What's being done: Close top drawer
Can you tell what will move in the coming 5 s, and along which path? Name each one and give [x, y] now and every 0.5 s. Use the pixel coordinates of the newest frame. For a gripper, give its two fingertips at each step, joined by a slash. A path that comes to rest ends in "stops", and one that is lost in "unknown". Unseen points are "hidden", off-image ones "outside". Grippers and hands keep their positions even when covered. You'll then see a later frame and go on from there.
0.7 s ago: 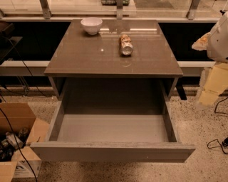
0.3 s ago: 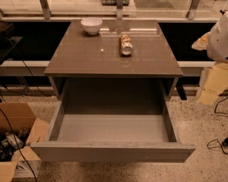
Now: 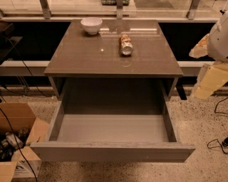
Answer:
gray top drawer: [113, 119] [113, 119] [113, 119] [113, 119] [113, 117] [113, 114] [113, 113] [113, 110] [113, 103] [113, 97] [113, 92]
gripper with yellow fingers: [190, 55]/[197, 99] [177, 96]/[180, 111] [169, 134]/[171, 138] [168, 151]/[170, 155] [165, 155]/[167, 159] [160, 152]/[162, 156] [155, 149]/[157, 152] [152, 145]/[153, 148] [148, 138]/[150, 141] [142, 127]/[143, 130] [140, 121]/[141, 124]

